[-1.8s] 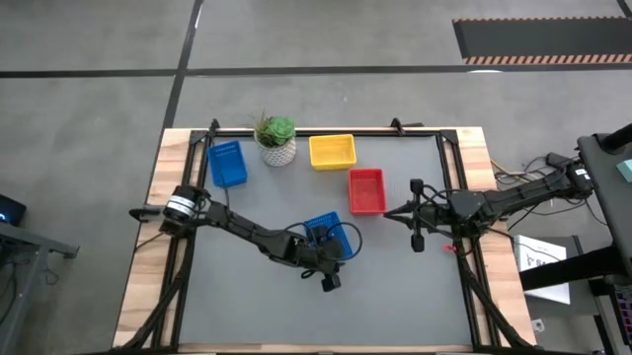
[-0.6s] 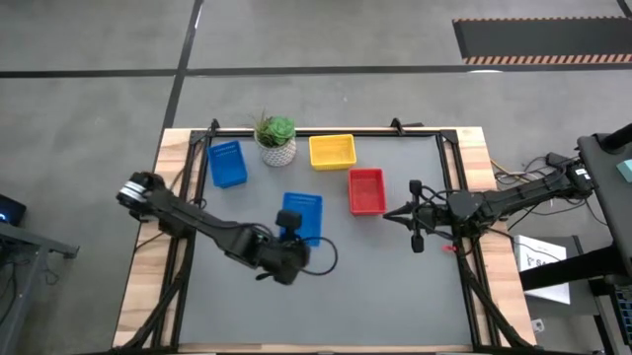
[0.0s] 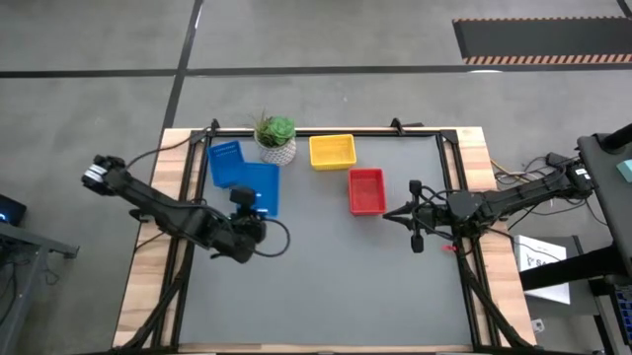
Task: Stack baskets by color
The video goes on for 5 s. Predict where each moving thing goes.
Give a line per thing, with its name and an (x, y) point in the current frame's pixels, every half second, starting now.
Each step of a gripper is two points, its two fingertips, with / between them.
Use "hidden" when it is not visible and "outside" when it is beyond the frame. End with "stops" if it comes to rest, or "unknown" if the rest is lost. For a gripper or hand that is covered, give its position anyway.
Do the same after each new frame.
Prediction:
blue plastic basket: (259, 189) (237, 171) (224, 159) (223, 157) (225, 156) (225, 156) (224, 157) (225, 159) stops
robot's left gripper: (268, 215)/(268, 215) (245, 196)/(245, 196) (237, 173)/(237, 173) (235, 173)/(235, 173) (240, 171)/(240, 171) (243, 164)/(244, 166) (239, 160)/(240, 164) (242, 150)/(243, 155) (239, 154)/(240, 158) (242, 154)/(244, 157) (278, 211)/(278, 213)

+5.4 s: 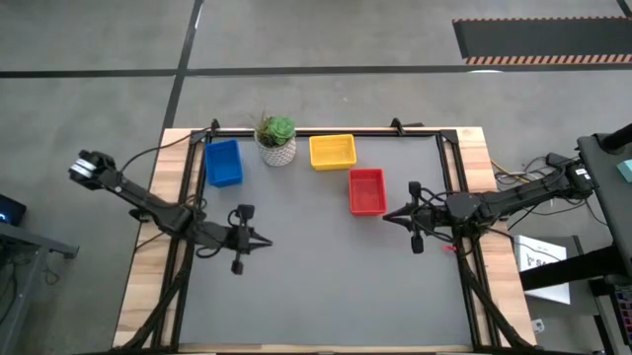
robot's left gripper: (273, 244)/(272, 244) (256, 222)/(256, 222) (249, 212)/(249, 212) (247, 208)/(247, 208) stops
robot's right gripper: (383, 218)/(383, 218) (384, 220)/(384, 220) (391, 212)/(391, 212) (407, 206)/(407, 206) stops

